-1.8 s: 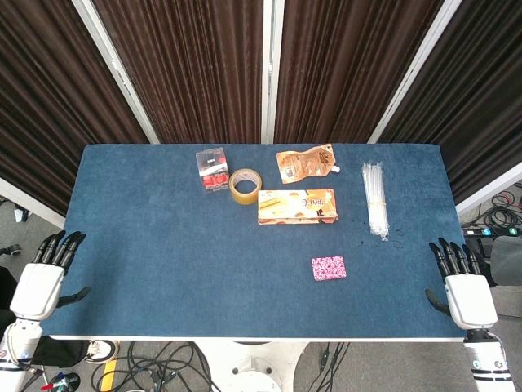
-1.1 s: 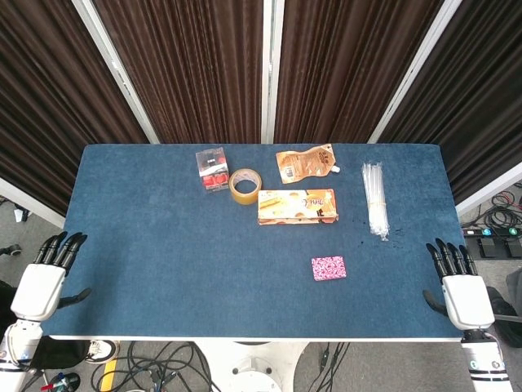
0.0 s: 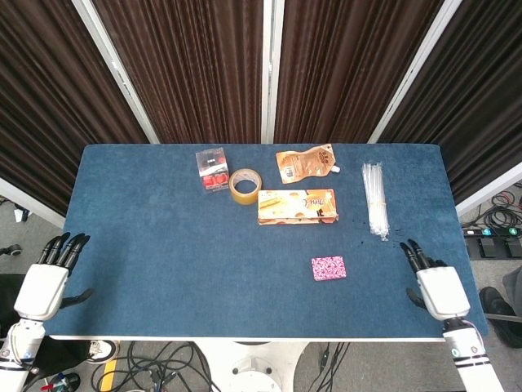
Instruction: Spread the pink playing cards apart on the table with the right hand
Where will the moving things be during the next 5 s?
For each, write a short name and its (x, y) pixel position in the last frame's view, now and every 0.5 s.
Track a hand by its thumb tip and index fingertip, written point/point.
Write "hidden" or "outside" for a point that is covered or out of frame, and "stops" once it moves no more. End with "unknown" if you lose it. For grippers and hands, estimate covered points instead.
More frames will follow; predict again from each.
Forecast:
pink patterned playing cards: (329, 268) (329, 268) (329, 268) (329, 268) (329, 268) (329, 268) (329, 269) (327, 265) (311, 260) (281, 253) (278, 254)
left robot hand: (93, 290)/(90, 236) (89, 290)/(85, 236) (86, 290)/(81, 236) (84, 290)/(78, 236) (84, 290)/(77, 236) (84, 290)/(77, 236) (84, 291)/(77, 237) (83, 290)/(76, 236) (81, 289)/(72, 234) (76, 288)/(67, 234) (73, 288)/(62, 234)
right robot hand: (407, 289)/(400, 243) (362, 283)/(350, 246) (337, 282)/(322, 250) (331, 282)/(317, 251) (331, 281)/(318, 251) (330, 280)/(318, 252) (330, 279)/(319, 253) (328, 277)/(318, 250) (312, 272)/(301, 245) (285, 265)/(271, 238) (282, 265)/(267, 239)

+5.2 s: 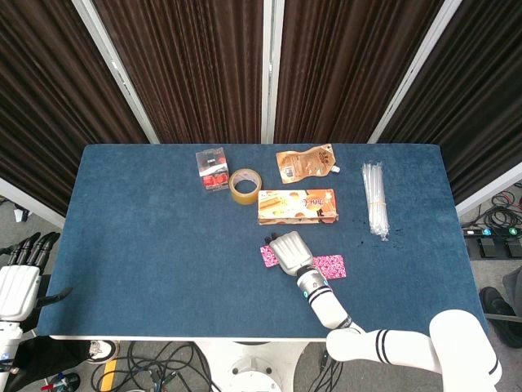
left robot hand: (72, 287)/(60, 234) (73, 287)/(60, 234) (76, 288)/(66, 234) stops
right robot hand: (281, 265)/(266, 239) (285, 264)/(268, 233) (333, 276)/(316, 239) (334, 281)/(319, 247) (332, 281)/(318, 250) (331, 280)/(318, 249) (330, 280)/(319, 251) stops

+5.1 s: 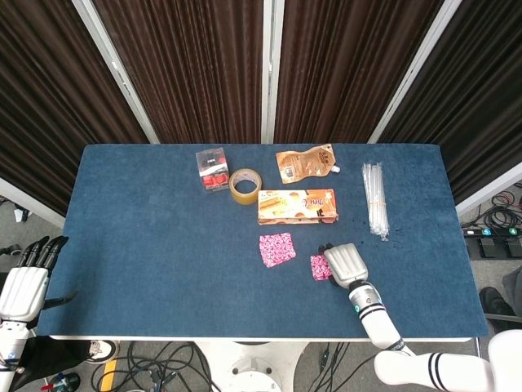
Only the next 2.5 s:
pink patterned playing cards: (326, 265) (308, 273) (291, 289) (289, 294) stops
right robot hand: (329, 276)/(319, 249) (313, 284)/(300, 257) (298, 301)/(282, 274) (295, 306)/(277, 279) (305, 299)/(284, 268) (338, 286)/(322, 248)

